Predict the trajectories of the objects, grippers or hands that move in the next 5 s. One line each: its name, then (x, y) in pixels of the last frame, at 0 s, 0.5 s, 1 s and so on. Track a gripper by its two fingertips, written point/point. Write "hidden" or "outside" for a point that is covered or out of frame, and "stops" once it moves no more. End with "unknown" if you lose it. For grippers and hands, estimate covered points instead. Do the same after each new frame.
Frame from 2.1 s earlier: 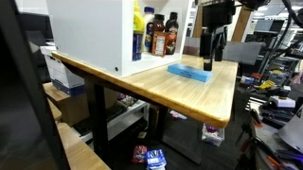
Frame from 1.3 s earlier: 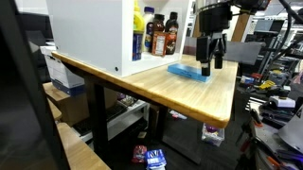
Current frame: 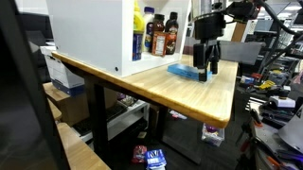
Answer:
long light blue box: (189, 73) (189, 73) (188, 72) (182, 65) (177, 58) (176, 58) (173, 59) (169, 58) (169, 55) (165, 55) (160, 55)
gripper: (214, 74)/(203, 81) (212, 76)/(204, 82) (211, 75)/(204, 81) (204, 67)/(198, 73) (200, 61)/(193, 66) (199, 60)/(193, 65) (198, 61)/(193, 67) (192, 60)/(187, 66) (194, 57)/(186, 63) (188, 56)/(179, 62) (180, 59)/(169, 64)

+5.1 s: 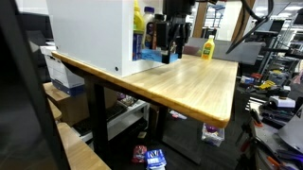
long light blue box: (159, 55) (155, 54) (152, 53) (150, 51) (147, 49) (143, 50) (142, 52) stops
gripper: (178, 59)/(166, 63) (173, 57)/(161, 61) (170, 56)/(158, 59) (167, 54)/(154, 57) (163, 52)/(151, 55) (158, 53)/(146, 56) (157, 55)/(145, 58) (169, 47)/(156, 51) (195, 33)/(183, 33) (209, 30)/(196, 30) (205, 38)/(196, 37)

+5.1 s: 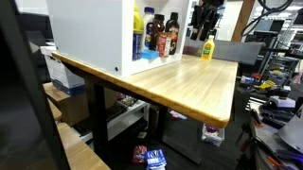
gripper: (202, 41)/(193, 40) (188, 50)/(184, 49) (175, 53)/(175, 53) (170, 52)/(170, 52) (166, 51)/(166, 51) (168, 53)/(168, 53) (166, 57)/(165, 57) (161, 61)/(161, 61) (161, 62)/(161, 62) (159, 60)/(159, 60) (154, 58)/(154, 58)

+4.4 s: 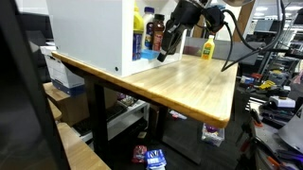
long light blue box: (143, 53) (142, 53) (140, 53) (139, 52) stops
gripper: (160, 61)/(160, 61) (155, 58)/(155, 58) (149, 59)/(149, 59) (148, 57)/(148, 57) (147, 54)/(147, 54) (156, 47)/(156, 47) (159, 45)/(159, 45) (155, 46)/(155, 46) (147, 48)/(147, 48) (144, 49)/(143, 49) (143, 50)/(143, 50)

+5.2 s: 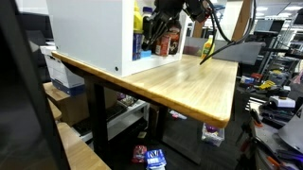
gripper: (144, 50)/(144, 50) (152, 50)/(149, 51) (169, 43)/(162, 44) (189, 38)/(179, 40) (200, 31)/(193, 35) (206, 26)/(203, 29) (208, 24)/(209, 26) (209, 23)/(211, 27) stops

